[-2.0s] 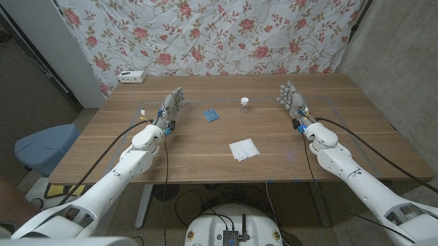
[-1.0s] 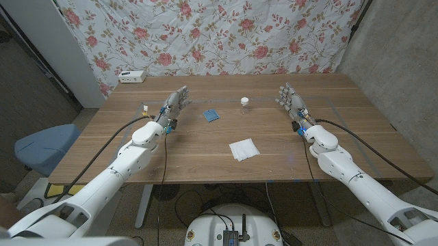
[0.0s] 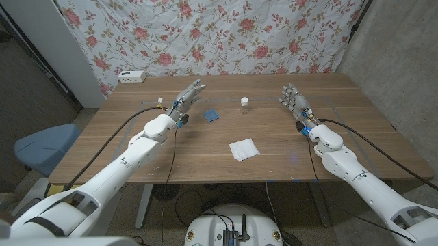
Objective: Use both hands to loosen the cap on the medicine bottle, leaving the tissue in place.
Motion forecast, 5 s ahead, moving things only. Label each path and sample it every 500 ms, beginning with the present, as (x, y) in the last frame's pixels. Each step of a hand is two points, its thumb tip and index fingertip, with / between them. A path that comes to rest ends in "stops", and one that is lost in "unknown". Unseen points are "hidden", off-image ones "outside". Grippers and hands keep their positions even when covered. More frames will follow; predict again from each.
left hand: (205, 86)/(200, 80) (215, 88)/(209, 79) (223, 90)/(217, 80) (231, 93)/(224, 80) (237, 96)/(230, 81) (241, 100)/(233, 83) (242, 102)/(234, 83) (242, 104)/(235, 84) (242, 105)/(236, 86) (242, 106)/(237, 88) (243, 108)/(238, 90)
right hand: (288, 90)/(290, 83) (290, 90)/(292, 83) (291, 89)/(294, 83) (292, 87)/(295, 81) (295, 87)/(297, 81) (298, 87)/(300, 81) (300, 88)/(302, 82) stops

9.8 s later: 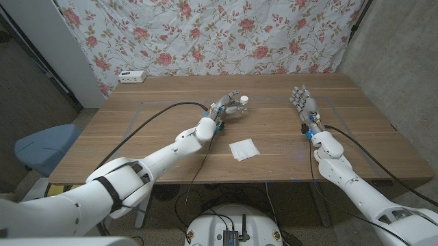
left hand: (246, 109)/(239, 91) (245, 109)/(238, 91) (245, 109)/(237, 92) (246, 109)/(237, 92) (248, 110)/(240, 93) (250, 111)/(243, 94) (251, 112)/(244, 95) (252, 111)/(245, 95) (252, 110)/(245, 93) stops
right hand: (300, 91)/(303, 85) (295, 89)/(297, 83) (290, 86)/(292, 80) (286, 84)/(288, 78) (280, 83)/(279, 77) (274, 83)/(271, 77) (266, 83)/(267, 78) (260, 85)/(264, 80) (257, 87)/(261, 80) (256, 89)/(259, 80) (257, 93)/(258, 82)

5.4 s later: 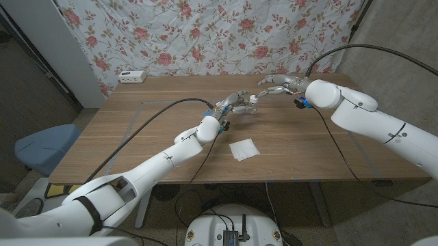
right hand: (257, 96)/(258, 84) (257, 99)/(258, 87) (257, 100)/(258, 89) (258, 101)/(258, 91) (258, 102)/(257, 93) (258, 103)/(257, 94) (257, 103)/(257, 95) (257, 103)/(257, 95) (257, 104)/(258, 95) stops

